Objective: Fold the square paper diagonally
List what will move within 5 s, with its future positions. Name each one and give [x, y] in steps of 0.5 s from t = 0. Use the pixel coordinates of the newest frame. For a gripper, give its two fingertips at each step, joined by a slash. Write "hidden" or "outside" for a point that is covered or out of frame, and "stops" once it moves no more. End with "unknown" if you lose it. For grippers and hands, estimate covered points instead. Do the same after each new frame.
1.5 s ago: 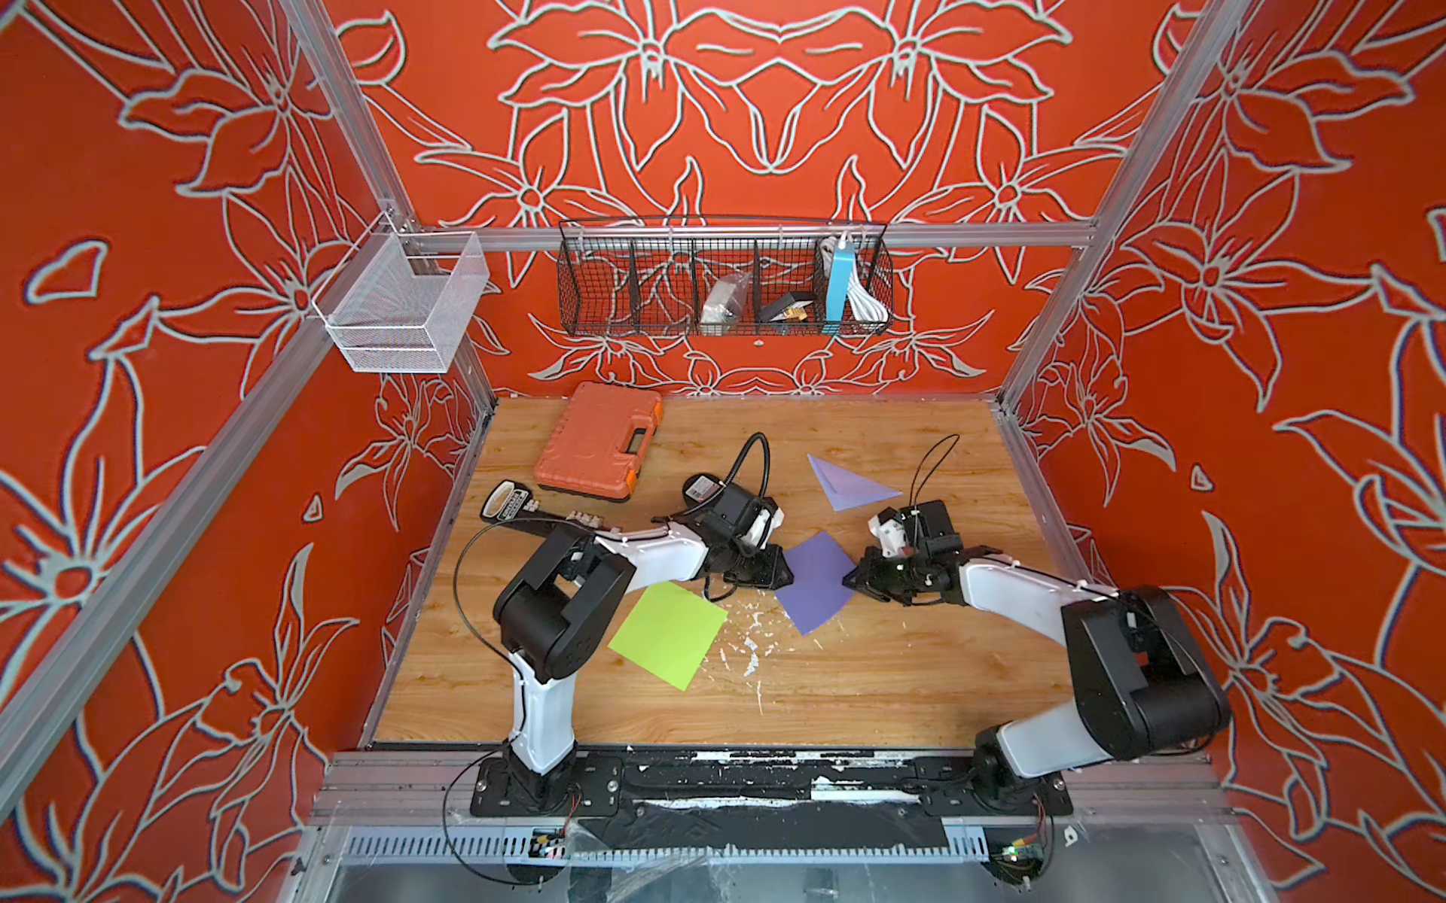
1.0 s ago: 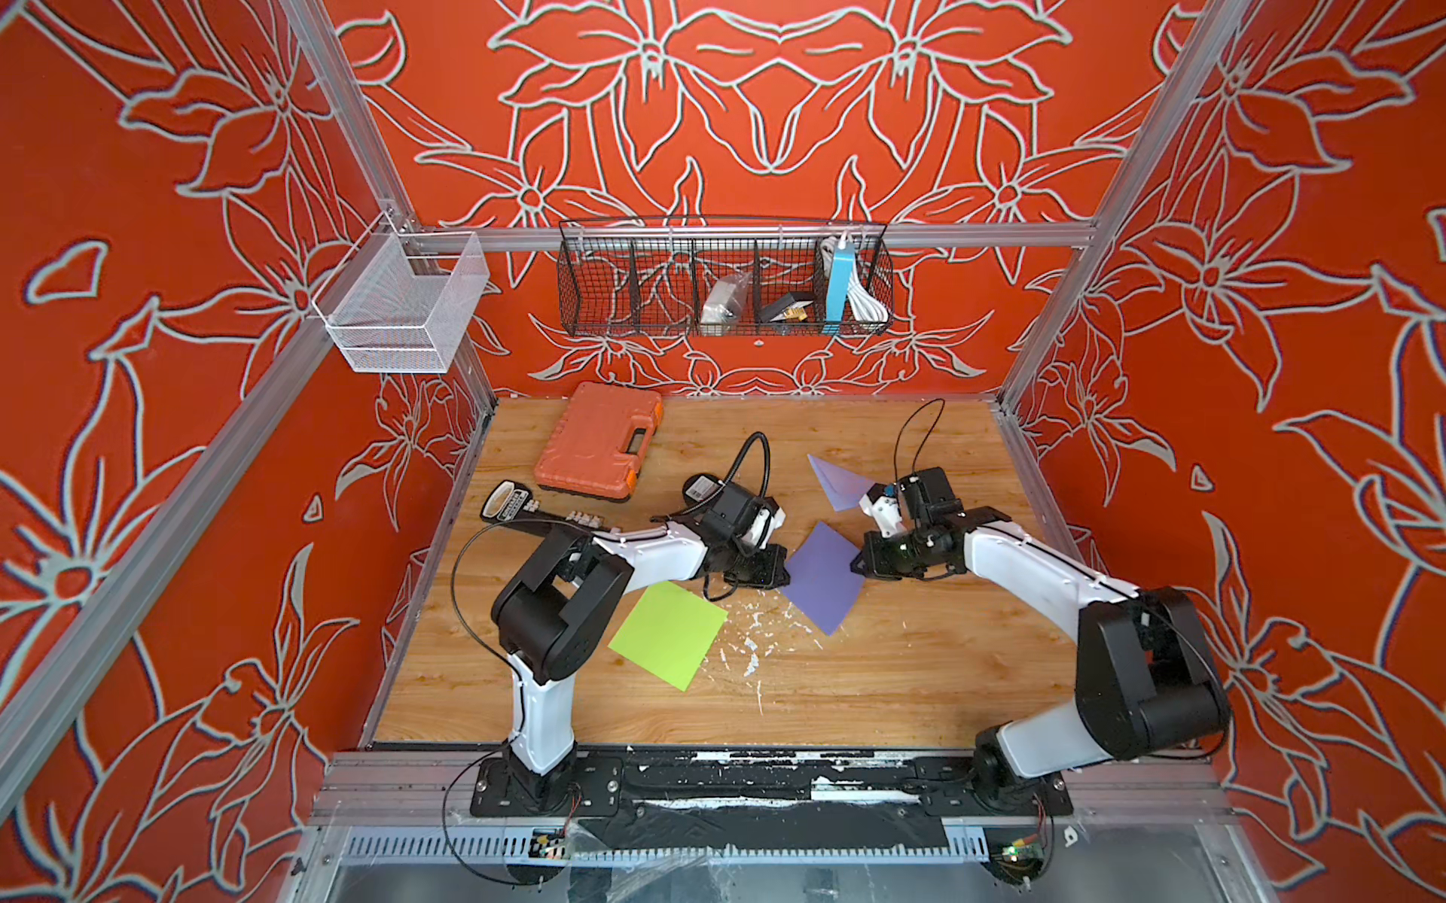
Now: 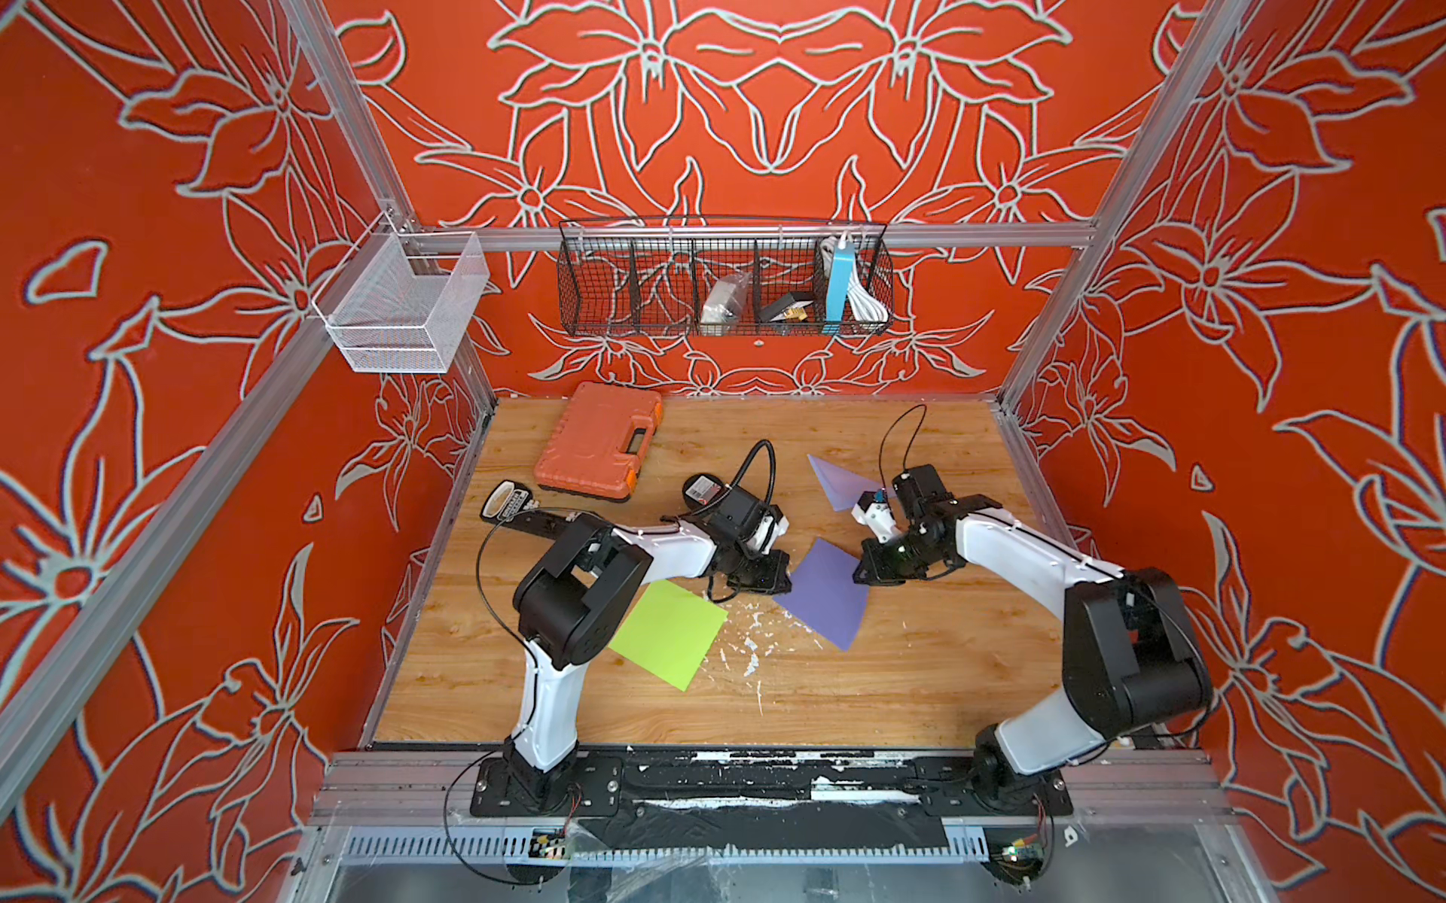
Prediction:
robot's right gripper: [855, 578]/[855, 578] [837, 584]/[837, 584] [812, 593]/[816, 593] [798, 594]/[805, 594] [793, 596]/[810, 596] [828, 563]/[864, 569] [846, 574]/[887, 584] [812, 577]/[843, 588] [798, 578]/[828, 587] [808, 572]/[834, 581] [829, 572]/[850, 576]

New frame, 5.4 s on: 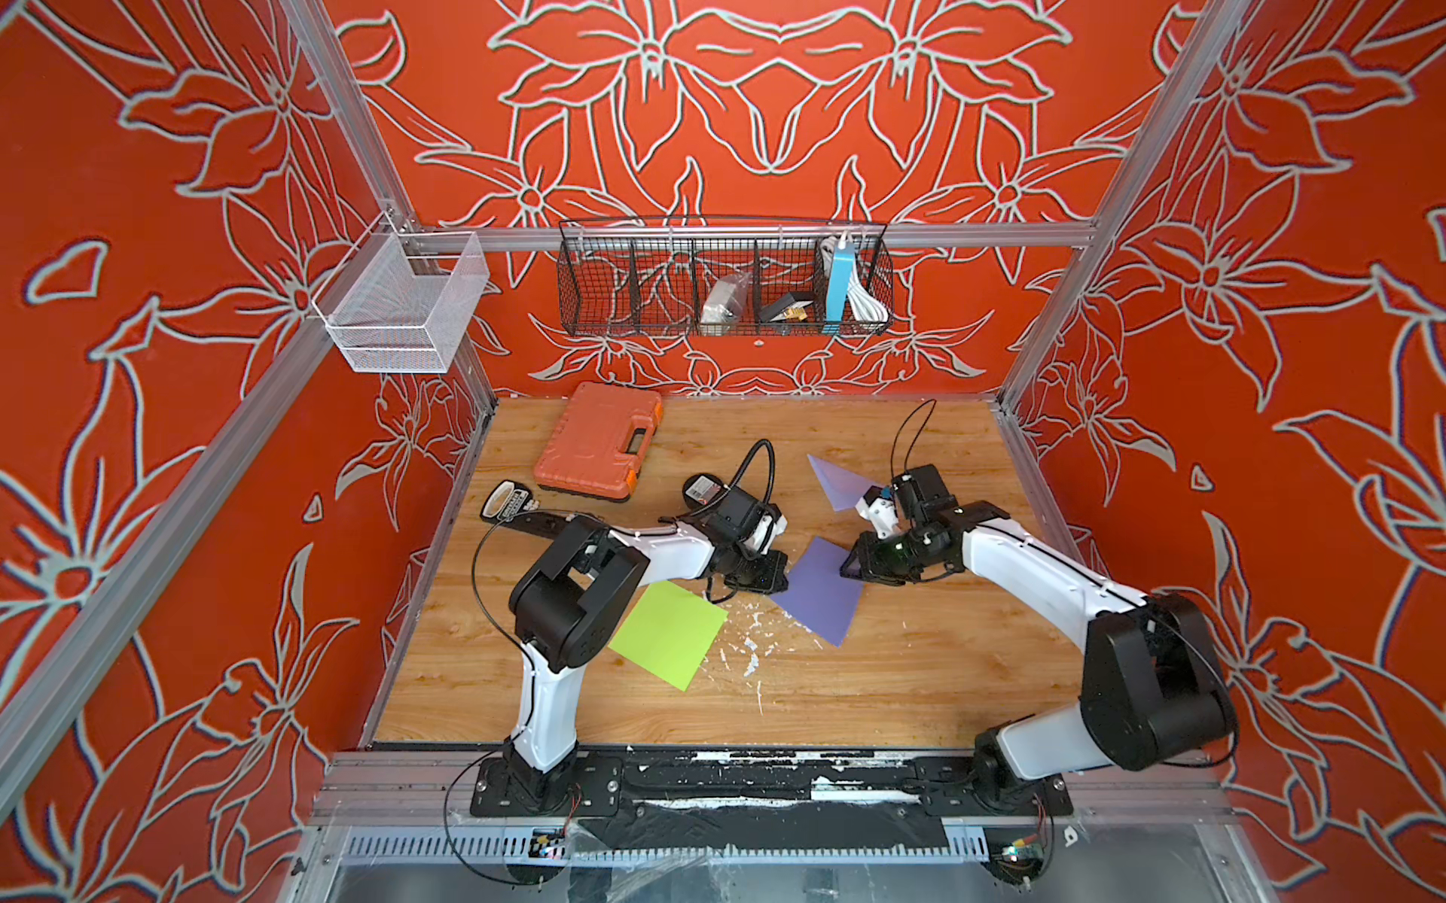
robot's left gripper: [788, 586]/[788, 586] [788, 586]/[788, 586] [788, 586]/[788, 586] [788, 586]/[788, 586] [787, 587]/[787, 587] [787, 587]/[787, 587] [787, 587]/[787, 587] [787, 588]/[787, 588] [787, 588]/[787, 588] [769, 580]/[769, 580] [750, 563]/[750, 563]
robot's right gripper: [842, 571]/[855, 574] [845, 568]/[853, 569] [849, 570]/[850, 570] [831, 580]/[832, 581] [816, 587]/[818, 587] [804, 588]/[806, 589] [797, 589]/[799, 589] [792, 589]/[794, 589] [791, 587]/[793, 587] [810, 558]/[811, 558] [849, 554]/[849, 554]

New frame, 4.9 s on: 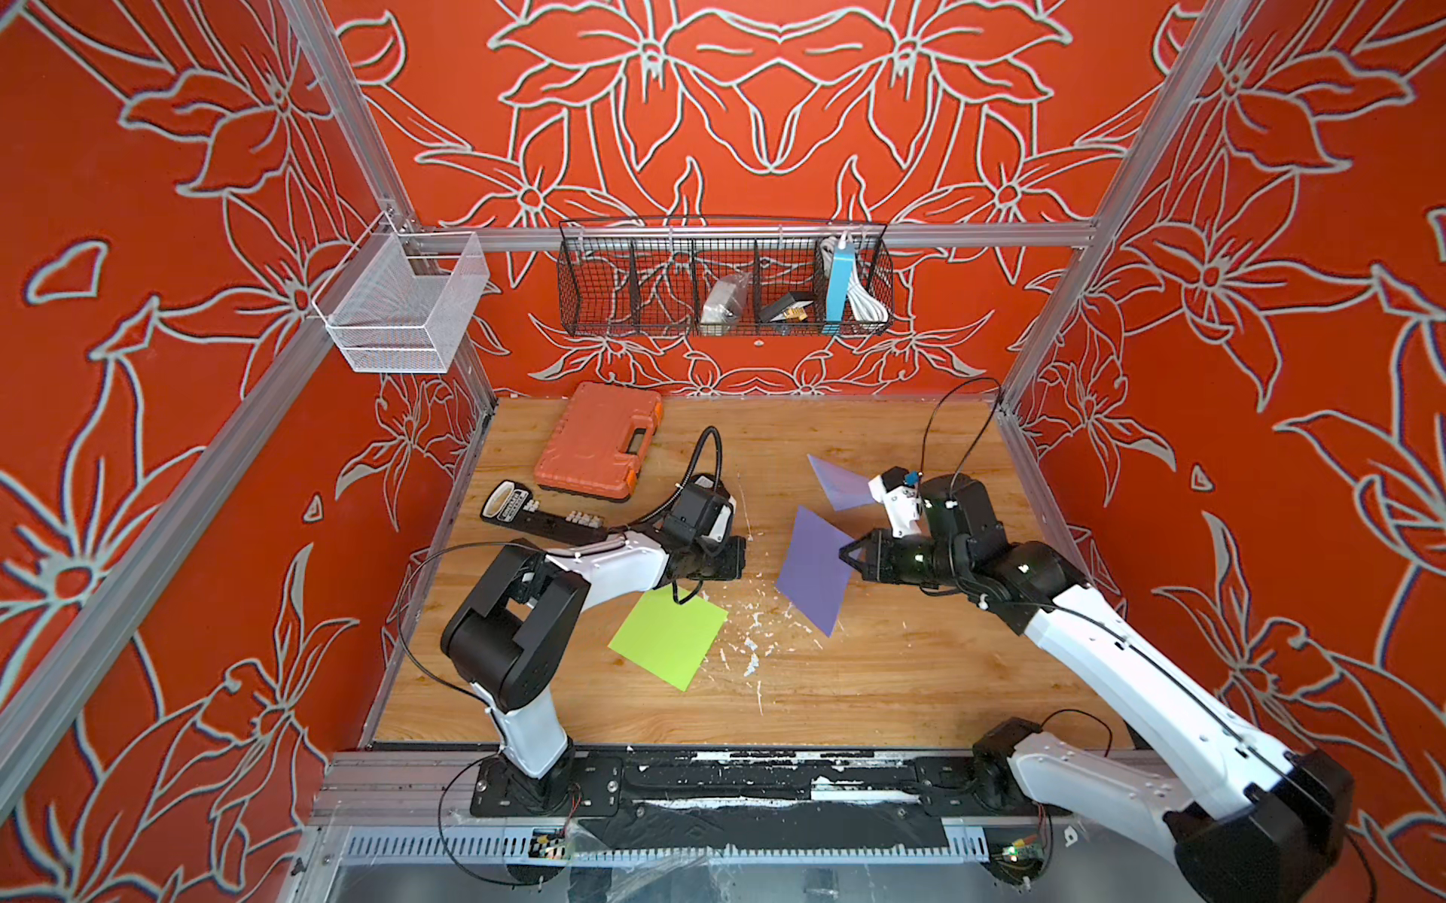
dark purple paper sheet: [816, 569] [829, 612] [822, 605] [825, 603] [819, 599] [814, 598] stops
robot's left gripper: [745, 563]/[745, 563] [766, 563]/[766, 563] [793, 582]/[793, 582] [799, 590]/[799, 590] [802, 589]/[802, 589] [802, 590]/[802, 590] [801, 590]/[801, 590] [801, 590]/[801, 590] [798, 588]/[798, 588] [793, 588]/[793, 588] [785, 588]/[785, 588]
robot's right gripper: [840, 552]/[841, 552] [863, 593]/[863, 593] [862, 591]/[862, 591] [861, 588]/[861, 588] [845, 581]/[845, 581] [817, 582]/[817, 582] [807, 588]/[807, 588] stops

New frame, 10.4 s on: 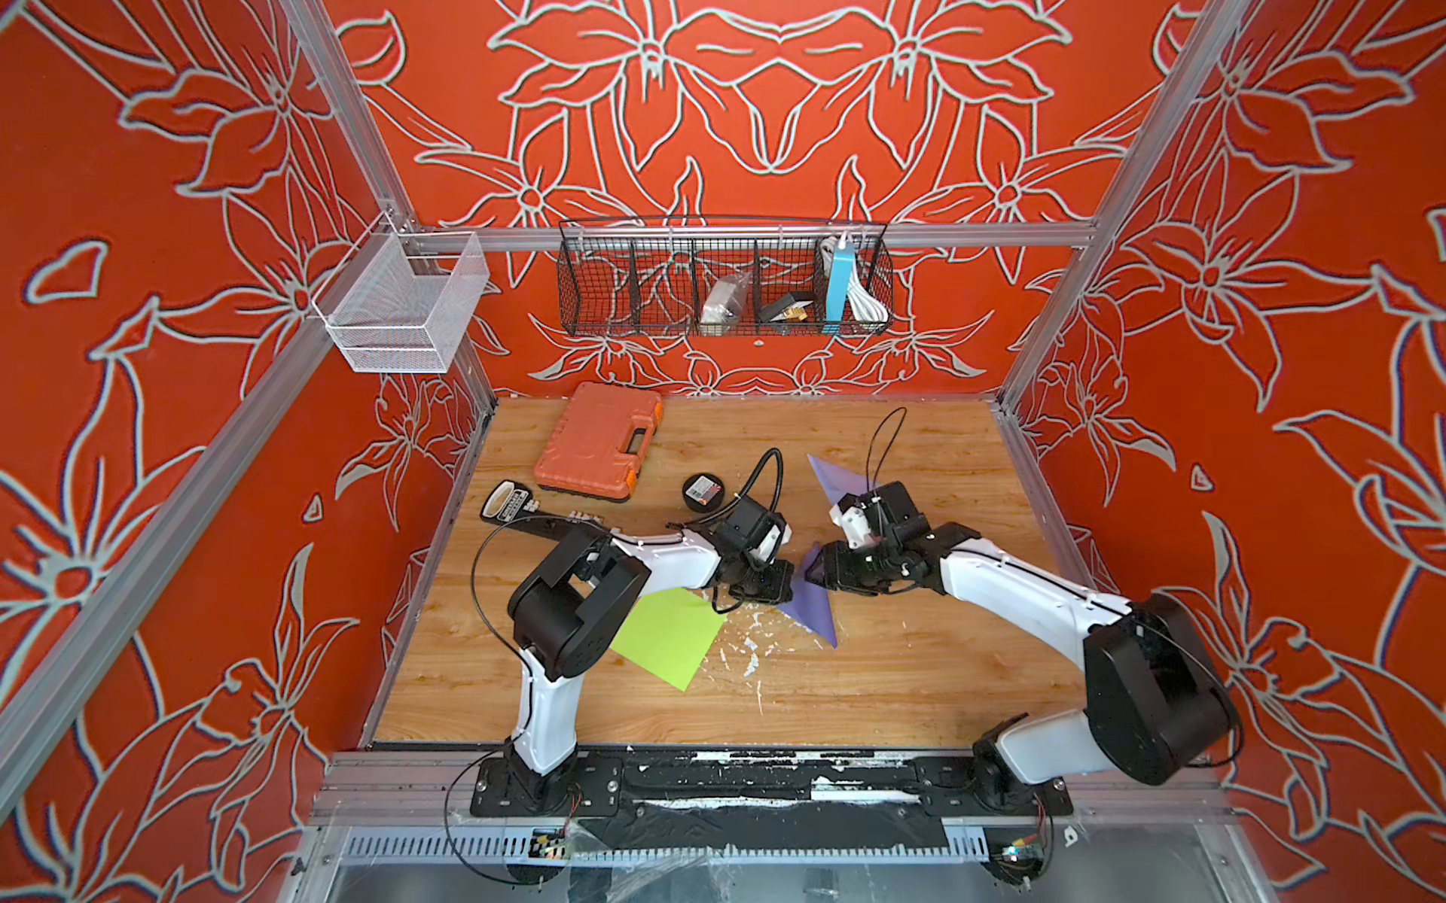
dark purple paper sheet: [809, 594] [809, 594] [806, 592] [804, 591] [804, 591] [802, 594] [802, 589] [801, 571] [813, 549] [808, 554] [804, 555]
robot's left gripper: [791, 597]/[791, 597] [791, 597]/[791, 597] [791, 597]/[791, 597] [791, 597]/[791, 597] [791, 597]/[791, 597] [786, 599]/[786, 599] [782, 603]/[788, 604] [755, 568]/[769, 573] [752, 567]/[769, 580] [763, 573]/[775, 585] [770, 581]/[774, 586]
robot's right gripper: [806, 576]/[828, 580] [807, 594]/[829, 600] [796, 595]/[813, 603] [790, 593]/[802, 600] [792, 596]/[801, 601] [797, 596]/[807, 600] [798, 593]/[802, 594] [801, 569]/[804, 569] [814, 556]/[816, 551] [810, 565]/[811, 561] [807, 565]/[808, 562]

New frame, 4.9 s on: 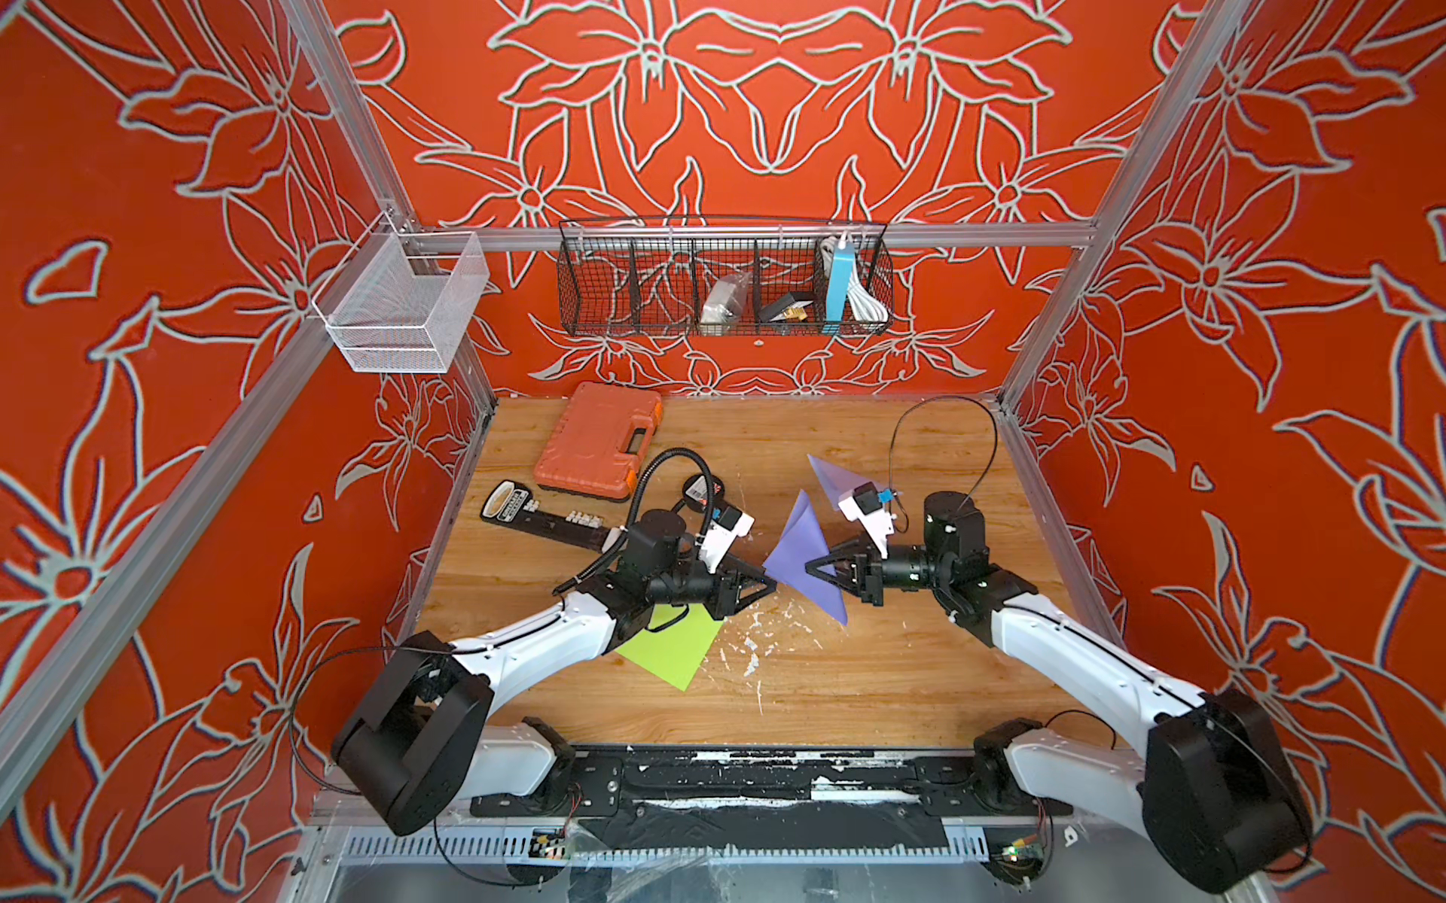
robot's left gripper: [767, 579]/[775, 587] [771, 579]/[771, 579] [761, 572]/[761, 572] [762, 571]/[762, 571] [762, 571]/[762, 571] [762, 571]/[762, 571] [762, 572]/[762, 572] [762, 574]/[762, 574] [743, 557]/[755, 564] [730, 554]/[738, 558] [753, 570]/[760, 573]

